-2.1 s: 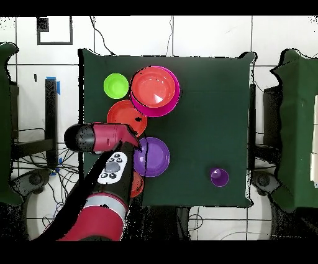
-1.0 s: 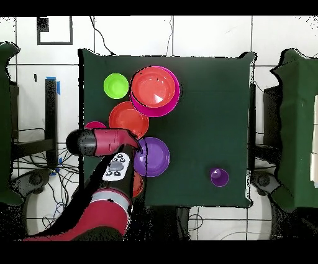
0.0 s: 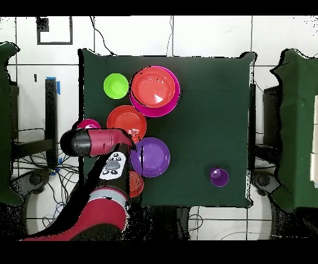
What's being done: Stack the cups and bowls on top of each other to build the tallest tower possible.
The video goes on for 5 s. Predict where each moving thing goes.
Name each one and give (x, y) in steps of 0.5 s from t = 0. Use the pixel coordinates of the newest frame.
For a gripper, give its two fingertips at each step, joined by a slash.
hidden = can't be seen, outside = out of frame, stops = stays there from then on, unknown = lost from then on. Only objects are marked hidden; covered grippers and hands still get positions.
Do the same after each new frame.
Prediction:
pink cup: (88, 131) (87, 131) (87, 131) (87, 131) (87, 131) (85, 130) (79, 130) (71, 129) hidden hidden hidden
red bowl: (127, 125) (127, 125) (127, 125) (127, 125) (126, 125) (125, 127) (123, 131) (124, 127) stops
gripper: (102, 135)/(111, 137) (101, 134)/(110, 136) (100, 133)/(109, 136) (100, 133)/(109, 136) (100, 135)/(109, 138) (99, 134)/(107, 136) (94, 130)/(103, 132) (89, 126)/(98, 128) (91, 125)/(100, 127) (92, 125)/(101, 127) (93, 130)/(102, 132)

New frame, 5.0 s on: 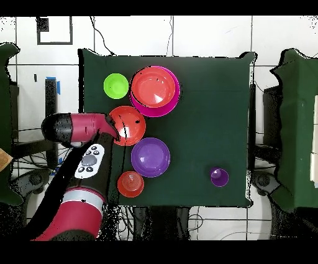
gripper: (93, 130)/(102, 132) (89, 125)/(98, 127) (87, 115)/(97, 117) (92, 112)/(102, 115) (99, 111)/(108, 114) (106, 110)/(115, 112) (113, 109)/(123, 111) (114, 106)/(123, 108) (112, 108)/(122, 110) (112, 108)/(121, 110) (110, 112)/(119, 115)

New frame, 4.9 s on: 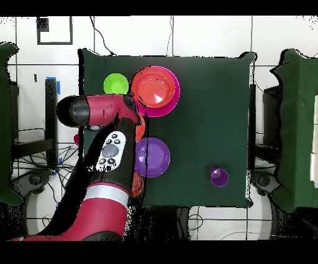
red bowl: (126, 126) (126, 126) (126, 126) (126, 126) (126, 126) (126, 126) (126, 126) (128, 125) (128, 125) (129, 128) (129, 133)
purple bowl: (150, 157) (150, 157) (150, 157) (150, 157) (150, 157) (150, 157) (150, 157) (151, 158) (151, 158) (154, 160) (156, 163)
gripper: (110, 112)/(119, 114) (109, 114)/(118, 116) (106, 112)/(115, 114) (101, 112)/(111, 115) (99, 115)/(108, 118) (101, 120)/(110, 123) (103, 124)/(112, 127) (109, 123)/(109, 123) (109, 123)/(109, 123) (111, 128)/(111, 128) (110, 132)/(110, 132)

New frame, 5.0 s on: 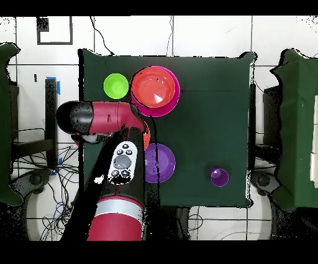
red bowl: (129, 133) (131, 134) (130, 131) (134, 124) (143, 118) (154, 112) (162, 107) (168, 102) (169, 93) (167, 90) (166, 93)
gripper: (110, 132)/(110, 132) (110, 128)/(110, 128) (109, 126)/(109, 126) (110, 118)/(110, 118) (118, 113)/(118, 113) (130, 110)/(130, 110) (138, 103)/(138, 103) (145, 98)/(145, 98) (146, 87)/(146, 87) (145, 84)/(145, 84) (146, 89)/(146, 89)

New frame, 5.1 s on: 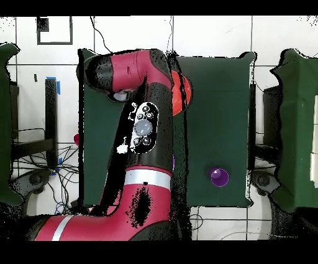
red bowl: (166, 93) (166, 94) (164, 93) (162, 92) (162, 92) (161, 93) (160, 93) (160, 93) (160, 93) (161, 92) (161, 90)
gripper: (146, 90)/(146, 90) (146, 93)/(146, 93) (144, 93)/(147, 93) (141, 92)/(151, 94) (141, 92)/(151, 94) (139, 100)/(149, 102) (133, 100)/(143, 102) (132, 92)/(142, 94) (130, 77)/(141, 79) (129, 78)/(138, 80) (122, 81)/(132, 82)

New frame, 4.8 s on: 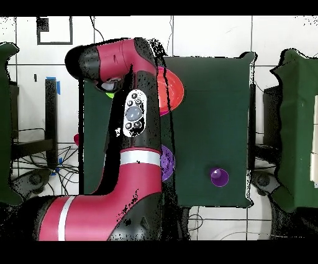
gripper: (127, 80)/(137, 81) (119, 81)/(129, 82) (111, 79)/(120, 79) (112, 81)/(121, 81) (112, 81)/(121, 81) (111, 82)/(121, 82) (108, 78)/(117, 78) (103, 72)/(113, 73) (104, 77)/(113, 78) (109, 88)/(118, 89) (111, 93)/(120, 94)

